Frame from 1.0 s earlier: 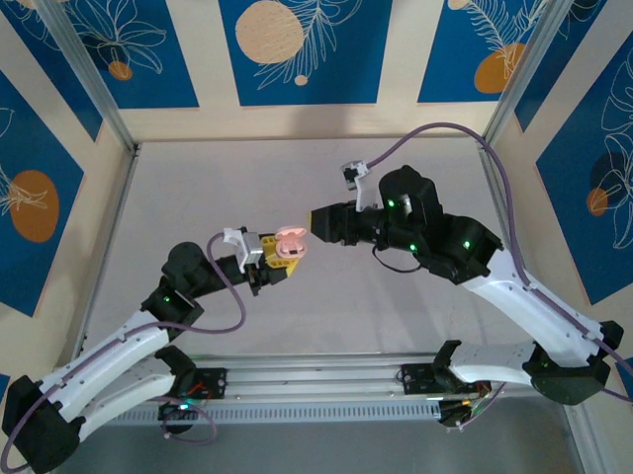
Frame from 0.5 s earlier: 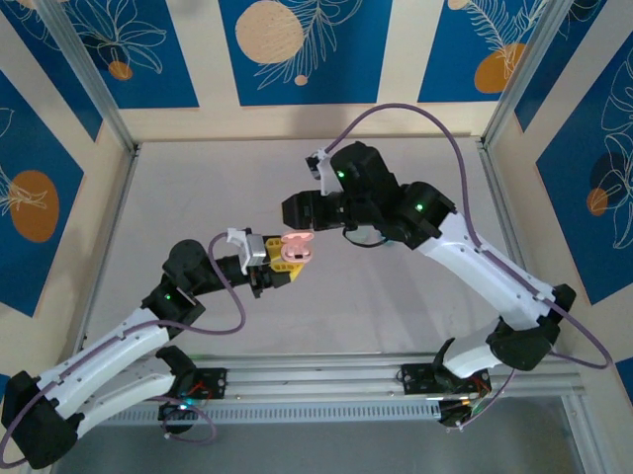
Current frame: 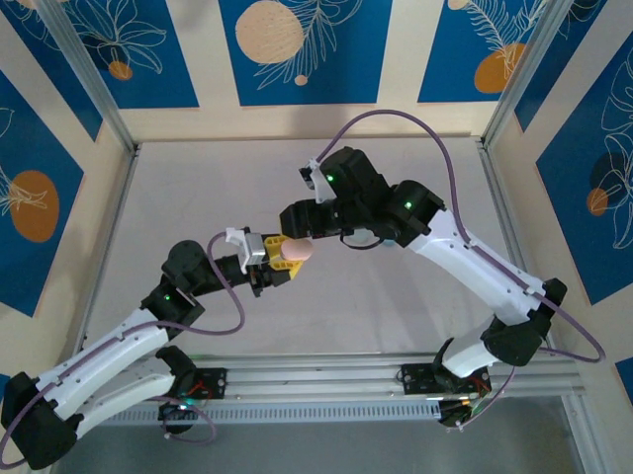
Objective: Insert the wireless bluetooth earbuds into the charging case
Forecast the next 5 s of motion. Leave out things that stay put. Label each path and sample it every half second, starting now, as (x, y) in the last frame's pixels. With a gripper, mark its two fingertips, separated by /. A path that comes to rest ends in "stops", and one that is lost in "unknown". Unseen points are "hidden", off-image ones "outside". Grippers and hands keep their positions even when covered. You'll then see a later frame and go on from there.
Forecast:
pink earbud charging case: (297, 250) (294, 246) (290, 242) (289, 241) (302, 235) (343, 238) (348, 257) (327, 256) stops
robot's left gripper: (297, 246)/(301, 259) (294, 243)/(299, 256) (293, 237)/(298, 251) (291, 236)/(295, 250) (289, 231)/(298, 255) (274, 222)/(292, 245) (260, 226)/(288, 246) (256, 227)/(287, 248) (255, 227)/(287, 248) (227, 214)/(264, 226) (184, 223)/(220, 223)
robot's right gripper: (282, 226)/(299, 223) (300, 232)/(319, 231) (286, 241)/(296, 242) (288, 239)/(292, 240) (299, 232)/(303, 233) (363, 225)/(367, 229) (347, 252)/(352, 258) (324, 249)/(329, 254) (334, 243)/(354, 254) (419, 204)/(449, 213) (395, 222)/(422, 220)

